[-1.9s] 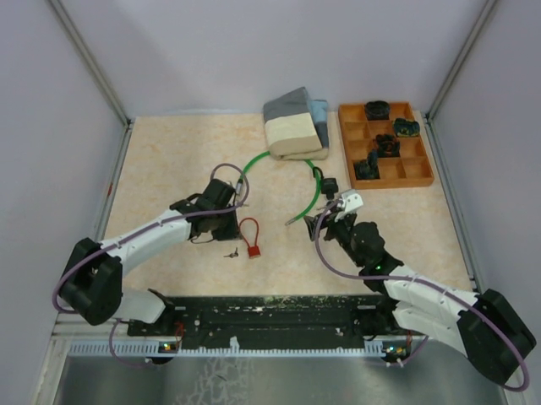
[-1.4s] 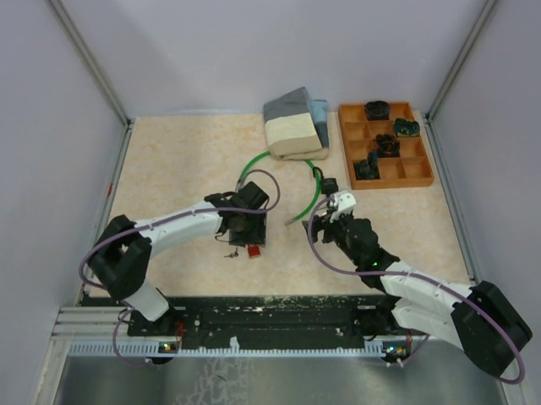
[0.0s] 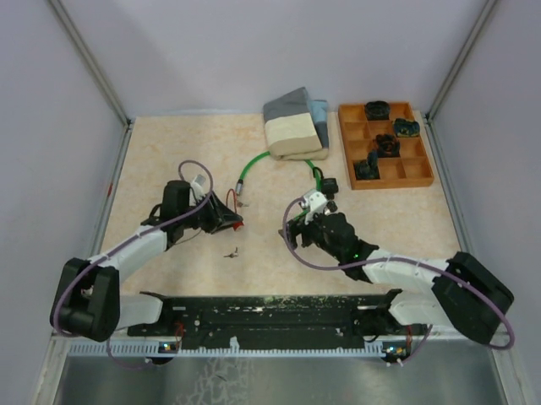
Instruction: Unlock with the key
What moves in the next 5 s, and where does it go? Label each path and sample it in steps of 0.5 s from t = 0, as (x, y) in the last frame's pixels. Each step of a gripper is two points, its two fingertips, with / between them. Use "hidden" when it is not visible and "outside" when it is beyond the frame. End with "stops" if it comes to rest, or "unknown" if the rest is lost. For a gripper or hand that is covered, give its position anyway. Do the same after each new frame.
red cable padlock: (234, 211) (223, 210) (212, 209) (213, 210) (210, 210) (204, 209) (202, 209) (202, 209) (206, 218) (207, 228) (208, 227)
robot's left gripper: (236, 222)/(241, 218) (219, 218)/(220, 212) (214, 219)/(215, 214) (215, 222)/(215, 216) (215, 223)/(215, 217) (207, 218)/(208, 212) (205, 220)/(206, 214) (205, 221)/(209, 215) (210, 233)/(217, 228) (208, 239)/(217, 235) (206, 239)/(220, 232)
robot's right gripper: (279, 230)/(299, 216) (239, 252)/(250, 233) (232, 256)/(240, 238) (232, 252)/(237, 241) (251, 248)/(253, 243) (237, 253)/(243, 242) (227, 251)/(230, 244) (247, 260)/(249, 254) (258, 262)/(262, 253) (242, 260)/(246, 250) (242, 254)/(243, 253)

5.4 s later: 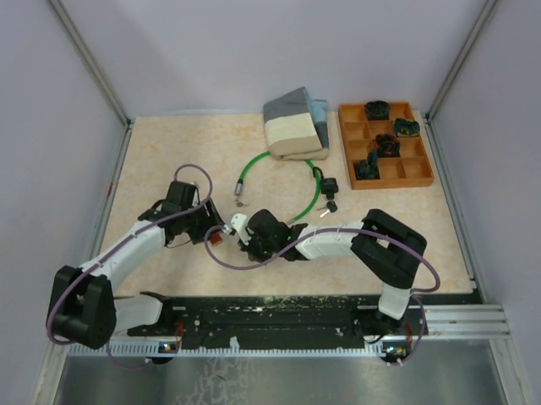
robot's left gripper: (214, 237)/(228, 230) (221, 240)/(236, 232) (223, 240)/(238, 232) (226, 244)/(240, 236) (237, 245)/(249, 236) (249, 252)/(258, 241) (246, 244)/(256, 234) (242, 245)/(253, 236) stops
robot's right gripper: (250, 257)/(250, 256) (268, 262)/(271, 257) (263, 263)/(267, 251) (266, 258)/(266, 256) (260, 253)/(261, 252) (261, 251)/(261, 251) (273, 266)/(279, 256) (270, 265)/(275, 253) (272, 263)/(275, 256) (273, 260)/(273, 260) (274, 265)/(280, 256)

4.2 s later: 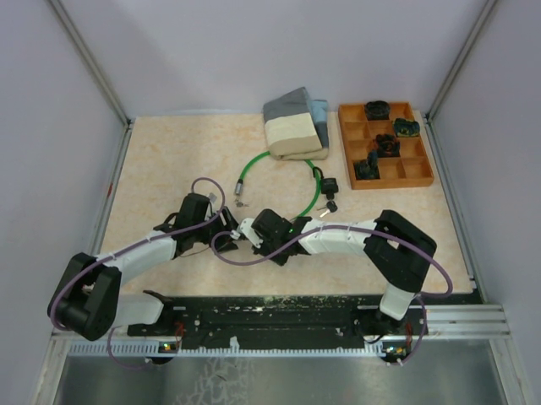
robot's left gripper: (239, 246)/(251, 237) (240, 246)/(252, 237) (240, 246)/(252, 237) (241, 245)/(253, 237) (245, 246)/(256, 238) (248, 249)/(260, 242) (248, 248)/(260, 241) (248, 248)/(260, 240) (250, 249)/(262, 242) (254, 247)/(265, 240) (254, 247)/(265, 239)
robot's right gripper: (273, 261)/(274, 259) (271, 261)/(275, 255) (275, 266)/(281, 257) (276, 260)/(277, 259) (277, 258)/(277, 257) (276, 257)/(278, 253) (279, 264)/(285, 257) (277, 260)/(281, 254) (278, 255)/(278, 254) (275, 250)/(275, 249) (278, 256)/(280, 254)

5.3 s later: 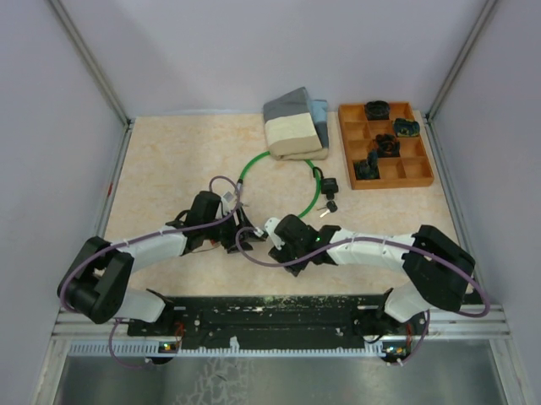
robot's left gripper: (253, 247)/(264, 239) (252, 248)/(263, 240) (251, 248)/(263, 241) (262, 253)/(273, 246) (270, 253)/(276, 248) (268, 251)/(275, 247) (250, 245)/(258, 239) (249, 246)/(257, 240) (255, 234)/(263, 230) (265, 229)/(270, 227) (265, 229)/(270, 227)
robot's right gripper: (287, 269)/(294, 259) (286, 265)/(292, 257) (288, 261)/(289, 260) (283, 260)/(284, 259) (279, 255)/(280, 255) (277, 255)/(279, 253) (270, 252)/(274, 247) (272, 249)/(273, 249) (271, 226)/(271, 226) (275, 221)/(276, 221) (275, 216)/(276, 216)

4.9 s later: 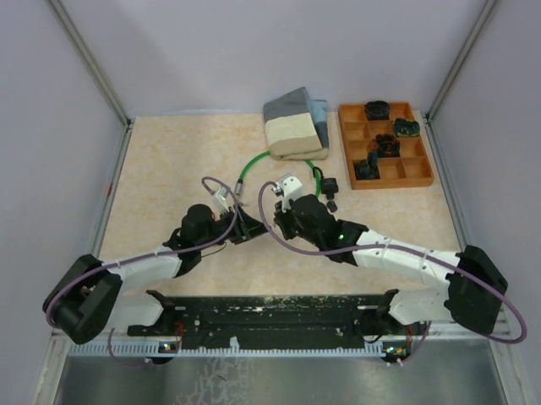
robot's left gripper: (265, 229)/(270, 227) (264, 230)/(271, 228) (268, 227)/(274, 224) (265, 226)/(271, 222) (265, 231)/(265, 222) (266, 229)/(265, 218) (267, 227)/(265, 218) (266, 225)/(265, 219) (266, 225)/(265, 221) stops
robot's right gripper: (275, 218)/(276, 218) (271, 213)/(272, 212) (269, 217)/(269, 216) (273, 220)/(274, 219) (272, 216)/(273, 216) (265, 218)/(265, 218) (263, 223)/(263, 223) (269, 232)/(270, 232) stops

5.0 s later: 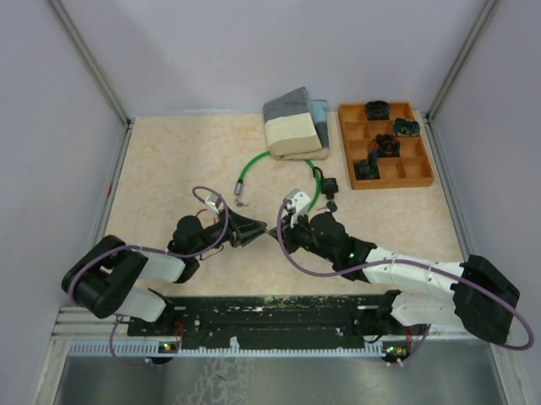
small metal keys: (267, 230) (266, 230) (264, 225) (260, 214) (255, 203) (254, 207) (256, 208) (258, 208) stops
robot's left gripper: (266, 228)/(266, 224) (267, 227)/(267, 226) (267, 226)/(267, 226) (263, 201)/(263, 201) (256, 193)/(256, 193) (251, 195)/(251, 195) (252, 198)/(252, 198) (256, 200)/(256, 200) (257, 200)/(257, 200) (254, 200)/(259, 197) (243, 190)/(252, 193)
robot's right gripper: (270, 230)/(270, 230) (266, 233)/(267, 232) (265, 232)/(266, 231) (274, 228)/(285, 215) (264, 222)/(274, 205) (256, 217)/(263, 204) (251, 214)/(257, 205) (253, 211)/(258, 204) (257, 206)/(259, 204) (259, 208)/(260, 207) (264, 203)/(264, 202)

